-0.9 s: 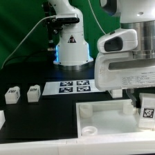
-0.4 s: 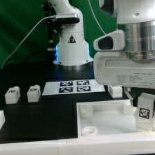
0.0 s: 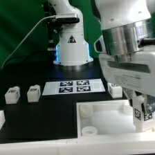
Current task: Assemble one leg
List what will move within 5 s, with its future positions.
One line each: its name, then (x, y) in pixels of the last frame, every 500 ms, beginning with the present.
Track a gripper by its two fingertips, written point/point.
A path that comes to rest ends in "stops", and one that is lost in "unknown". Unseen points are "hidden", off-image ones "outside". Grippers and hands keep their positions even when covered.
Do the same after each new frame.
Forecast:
white table leg with marker tags: (143, 114) (145, 114) (145, 114) (145, 114) (147, 113) (146, 114) stops
robot gripper: (133, 105)/(146, 112) (135, 104)/(149, 114) (132, 106)/(154, 112) (133, 107)/(154, 109) (138, 107)/(154, 107) (137, 105)/(153, 110) (136, 104)/(148, 111) (138, 104)/(150, 112) (134, 105)/(154, 113) (129, 110)/(154, 111) (133, 111)/(154, 109)

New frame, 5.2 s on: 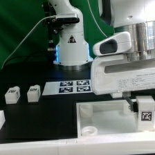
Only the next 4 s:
robot gripper: (136, 111)/(154, 109) (138, 109)/(151, 111) (141, 108)/(147, 113) (143, 107)/(144, 115) (140, 105)/(147, 117) (135, 106)/(152, 116) (134, 104)/(153, 113) (134, 102)/(154, 110) (134, 101)/(154, 108)

